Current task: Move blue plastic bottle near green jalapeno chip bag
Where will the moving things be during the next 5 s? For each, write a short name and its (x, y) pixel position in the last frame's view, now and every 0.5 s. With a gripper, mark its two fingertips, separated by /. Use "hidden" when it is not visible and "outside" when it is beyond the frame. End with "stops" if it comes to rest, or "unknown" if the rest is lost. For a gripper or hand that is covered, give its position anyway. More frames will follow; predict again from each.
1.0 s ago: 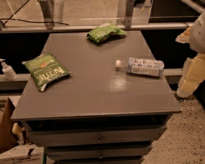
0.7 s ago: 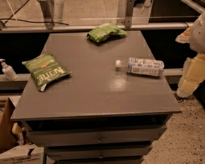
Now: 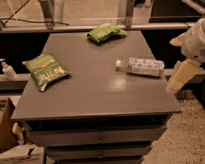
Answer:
clear plastic bottle with blue label: (141, 67) (141, 67) (141, 67) (141, 67) (141, 67) (140, 65) (137, 62) (126, 62) (113, 63) (100, 66) (89, 68)
robot gripper with yellow fingers: (169, 91)/(171, 42) (158, 86)/(162, 44) (149, 84)/(155, 46) (144, 80)/(149, 51) (139, 76)/(143, 56) (135, 72)/(138, 58) (132, 67)/(135, 54) (122, 68)/(124, 55) (108, 70)/(111, 56) (95, 72)/(98, 58) (86, 74)/(88, 60)

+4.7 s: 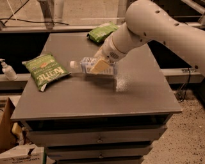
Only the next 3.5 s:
clear plastic bottle with blue label: (95, 66) (86, 69) (81, 71) (80, 72) (80, 71) stops
robot gripper with yellow fingers: (91, 72)/(94, 59) (83, 75)/(85, 61) (78, 78)/(80, 63) (77, 79)/(79, 63) (77, 81)/(80, 60) (79, 85)/(83, 53) (87, 86)/(92, 49) (106, 82)/(111, 47)

